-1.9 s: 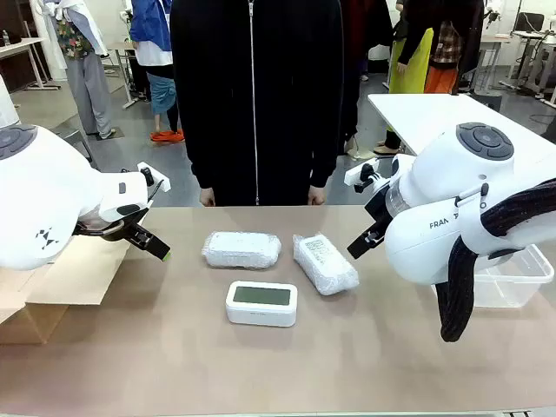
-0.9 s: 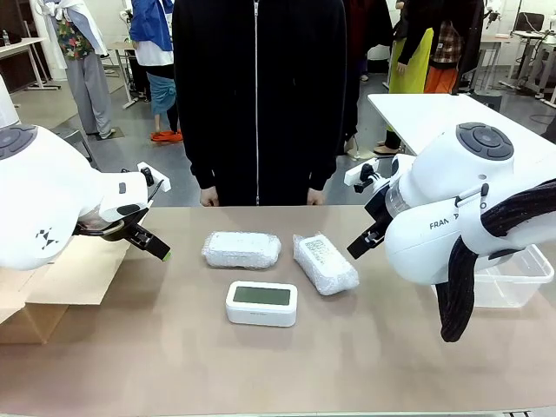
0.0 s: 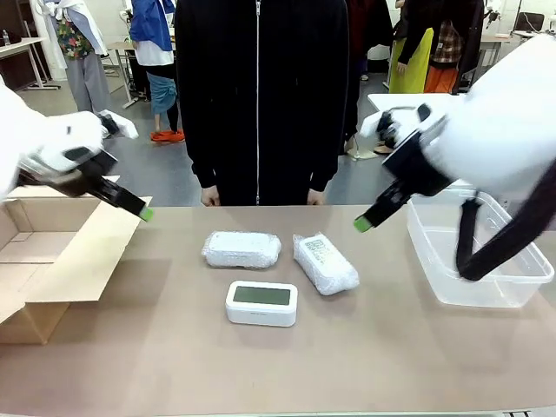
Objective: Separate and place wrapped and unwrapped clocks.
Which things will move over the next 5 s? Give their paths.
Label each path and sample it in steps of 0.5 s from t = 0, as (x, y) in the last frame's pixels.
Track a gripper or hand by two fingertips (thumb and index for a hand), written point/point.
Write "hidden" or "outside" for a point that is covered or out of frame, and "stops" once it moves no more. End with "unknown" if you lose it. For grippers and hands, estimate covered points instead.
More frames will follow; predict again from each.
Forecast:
hand on the left: (218, 206)/(212, 208) (218, 206)/(212, 208) (219, 206)/(213, 208) (219, 206)/(213, 208) (219, 206)/(213, 208) (219, 206)/(213, 208) (219, 205)/(213, 207) (237, 196)/(225, 208) (262, 182)/(244, 212) stops
robot's left gripper: (150, 218)/(123, 203) (101, 194)/(90, 176) (93, 187)/(84, 166) (85, 190)/(79, 168) (79, 195)/(74, 173) stops
robot's right gripper: (381, 207)/(359, 228) (409, 180)/(399, 205) (404, 177)/(396, 200) (411, 168)/(404, 191) stops

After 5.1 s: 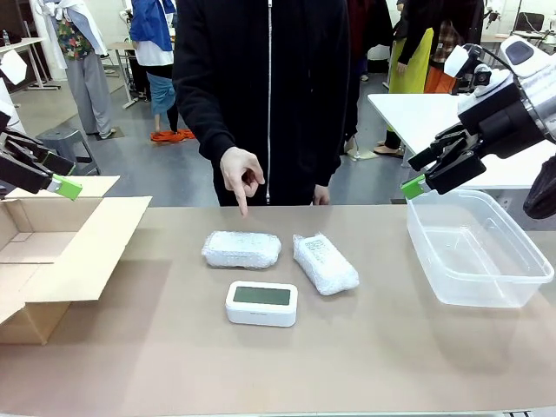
white digital clock: (261, 303) (261, 303) (261, 303) (261, 303) (261, 303) (261, 303) (261, 303) (261, 303) (261, 303) (261, 303) (260, 291)
hand on the left: (262, 182)/(245, 216) (259, 179)/(243, 214) (255, 175)/(241, 208) (257, 173)/(242, 207) (258, 172)/(242, 207) (257, 175)/(242, 210) (257, 178)/(242, 213) (257, 180)/(242, 214) (259, 181)/(244, 215) (258, 181)/(243, 215) (249, 138)/(236, 161)
robot's right gripper: (412, 169)/(404, 193) (410, 169)/(402, 194) (308, 223)/(294, 259) (288, 270)/(277, 310) (283, 274)/(274, 311) (271, 275)/(266, 311) (271, 278)/(266, 314) (266, 283)/(260, 318) (264, 283)/(259, 318) (267, 290)/(262, 322) (266, 299)/(263, 316)

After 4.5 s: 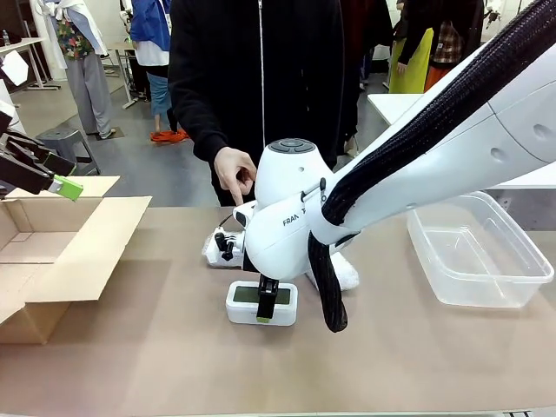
white digital clock: (261, 303) (260, 291) (259, 278) (258, 266) (258, 265) (258, 265) (258, 264) (258, 264) (258, 264) (258, 264) (285, 194)
hand on the left: (258, 181)/(243, 215) (249, 138)/(236, 161) (241, 96)/(228, 107) (232, 54)/(221, 54) (227, 108)/(218, 109) (223, 162)/(215, 164) (219, 206)/(213, 208) stops
robot's right gripper: (267, 290)/(262, 322) (266, 299)/(263, 316) (264, 288)/(259, 315) (263, 256)/(260, 286) (263, 253)/(260, 283) (264, 253)/(260, 284) (264, 253)/(260, 284) (264, 253)/(260, 284) (264, 253)/(260, 284) (264, 252)/(260, 283) (295, 188)/(277, 211)

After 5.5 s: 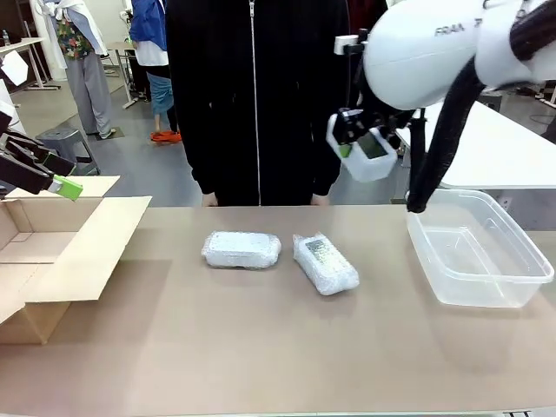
white digital clock: (361, 148) (425, 170) (463, 193) (467, 222) (466, 246) (467, 256) stops
robot's right gripper: (377, 147)/(344, 155) (447, 171)/(411, 171) (487, 198)/(450, 195) (485, 224)/(450, 221) (482, 248)/(448, 245) (485, 248)/(447, 245) (488, 243)/(446, 240) (495, 220)/(452, 217) (516, 172)/(467, 171) (510, 168)/(462, 168) (513, 167)/(464, 167)

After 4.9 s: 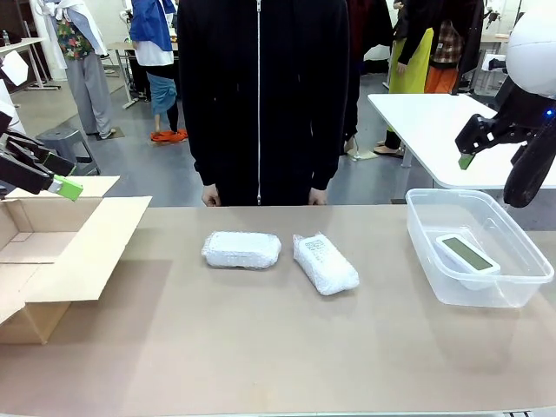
hand on the left: (219, 205)/(213, 208) (218, 205)/(212, 208) (220, 204)/(213, 205) (220, 204)/(213, 205) (217, 200)/(210, 201) (212, 193)/(204, 194) (219, 106)/(205, 98) (239, 138)/(223, 149) (250, 183)/(232, 209) stops
hand on the right: (309, 205)/(315, 208) (309, 205)/(315, 208) (309, 205)/(315, 208) (309, 205)/(315, 208) (309, 205)/(315, 208) (309, 205)/(315, 208) (312, 205)/(318, 208) (317, 203)/(322, 206) (321, 203)/(327, 205) (322, 204)/(328, 206) (317, 205)/(322, 208)
robot's right gripper: (513, 167)/(464, 167) (513, 167)/(464, 167) (510, 166)/(461, 167) (424, 174)/(394, 189) (384, 182)/(373, 204) (382, 162)/(371, 181) stops

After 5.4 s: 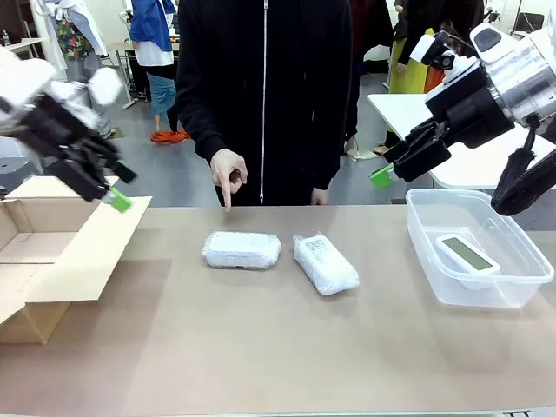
robot's left gripper: (129, 209)/(136, 182) (209, 235)/(226, 210) (208, 234)/(225, 209) (221, 239)/(237, 215) (239, 248)/(251, 225) (233, 254)/(245, 230) (234, 257)/(244, 233) (236, 259)/(245, 236) (238, 262)/(246, 241) (240, 257)/(244, 246) (236, 257)/(244, 239)

